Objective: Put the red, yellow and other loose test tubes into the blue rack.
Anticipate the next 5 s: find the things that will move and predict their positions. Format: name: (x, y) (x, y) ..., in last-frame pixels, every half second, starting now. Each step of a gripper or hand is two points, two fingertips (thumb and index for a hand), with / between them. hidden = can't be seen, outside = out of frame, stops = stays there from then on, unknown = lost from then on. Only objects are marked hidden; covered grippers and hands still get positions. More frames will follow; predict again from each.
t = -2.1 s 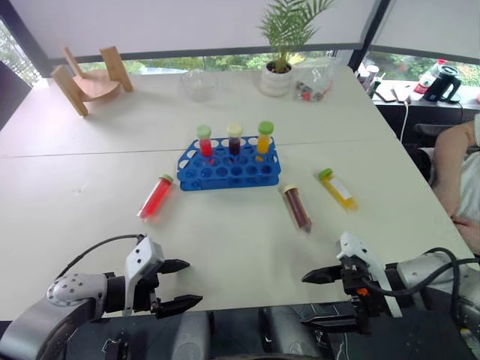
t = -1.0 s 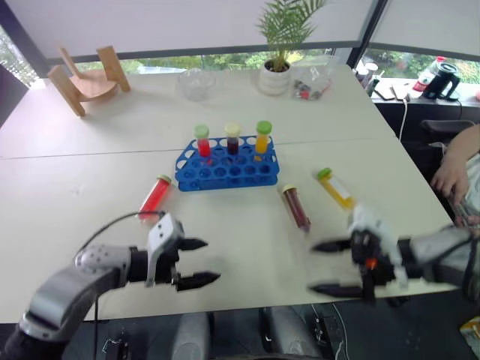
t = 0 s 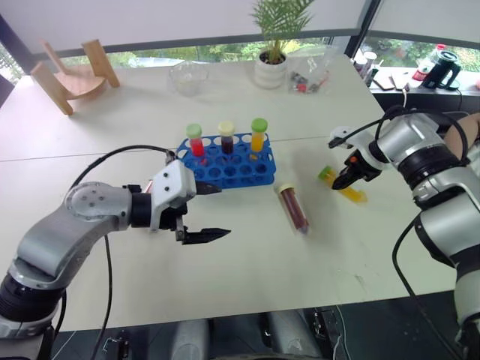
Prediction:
yellow test tube with green cap: (343, 186) (281, 121) (263, 138) (256, 149) (261, 155) (262, 159) (261, 159) (261, 159) (258, 159) (258, 159) hidden
brown test tube with cream cap: (294, 209) (287, 207) (291, 208) (291, 208) (292, 208) (291, 207) (290, 206) (278, 189) (254, 160) (232, 126) (227, 136)
left gripper: (223, 191)/(232, 231) (191, 179)/(202, 214) (178, 175)/(188, 208) (182, 177)/(191, 211) (185, 180)/(193, 214) (195, 185)/(202, 220) (219, 198)/(220, 240) (209, 185)/(213, 226) (183, 156)/(193, 193) (159, 149)/(171, 182) (157, 158)/(170, 189)
right gripper: (339, 176)/(332, 188) (285, 111)/(270, 123) (270, 129)/(252, 135) (263, 139)/(247, 145) (269, 142)/(246, 154) (277, 156)/(253, 172) (287, 189)/(281, 197) (274, 177)/(269, 187) (253, 145)/(245, 162) (238, 109)/(217, 121) (232, 121)/(213, 131)
human hand on the left: outside (470, 184)/(457, 191) (468, 199)/(455, 214) (464, 200)/(448, 214) (460, 200)/(445, 211) (455, 200)/(443, 211) outside outside (449, 193)/(435, 203) (451, 197)/(438, 209) (454, 199)/(441, 211)
human hand on the right: outside outside outside (449, 214)/(454, 226) (450, 216)/(454, 227) (450, 218)/(455, 229) outside outside (442, 212)/(444, 221) (445, 215)/(449, 224) (447, 216)/(451, 225)

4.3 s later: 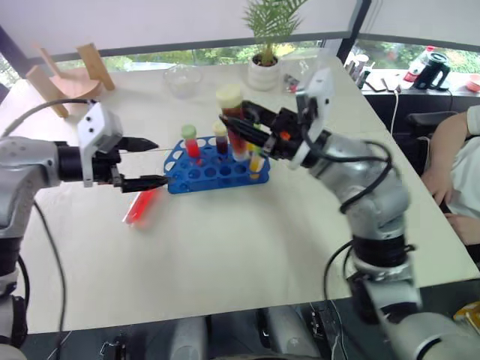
yellow test tube with green cap: (258, 159) hidden hidden hidden (261, 158) (262, 158) (263, 157) (268, 158) stops
brown test tube with cream cap: (235, 122) (229, 132) (223, 142) (224, 151) (229, 161) (230, 161) (230, 161) (236, 162) stops
red test tube with green cap: (142, 201) (143, 200) (143, 199) (144, 199) (144, 200) (145, 199) (145, 199) (159, 148) (205, 142) (205, 149) (208, 152)
left gripper: (159, 146)/(172, 179) (158, 154)/(171, 186) (157, 162)/(169, 193) (152, 166)/(166, 194) (131, 153)/(148, 181) (142, 172)/(154, 191) (154, 191)/(161, 200) (163, 143)/(171, 147) (205, 134)/(215, 138) (206, 142)/(216, 146) (208, 145)/(218, 151)
right gripper: (240, 104)/(219, 116) (234, 116)/(215, 127) (228, 128)/(210, 138) (229, 131)/(206, 145) (233, 107)/(202, 144) (233, 150)/(218, 192) (234, 193)/(234, 241) (253, 181)/(248, 222) (270, 168)/(262, 204) stops
human hand on the left: (450, 196)/(437, 209) (453, 199)/(439, 210) (456, 201)/(442, 211) (459, 202)/(444, 212) (460, 202)/(445, 213) (462, 203)/(448, 213) (463, 203)/(451, 214) outside outside outside outside
human hand on the right: (445, 214)/(449, 223) (446, 216)/(451, 224) (448, 217)/(453, 225) (449, 218)/(454, 226) (449, 218)/(454, 226) (457, 221)/(457, 229) (465, 225)/(461, 232) outside outside outside outside

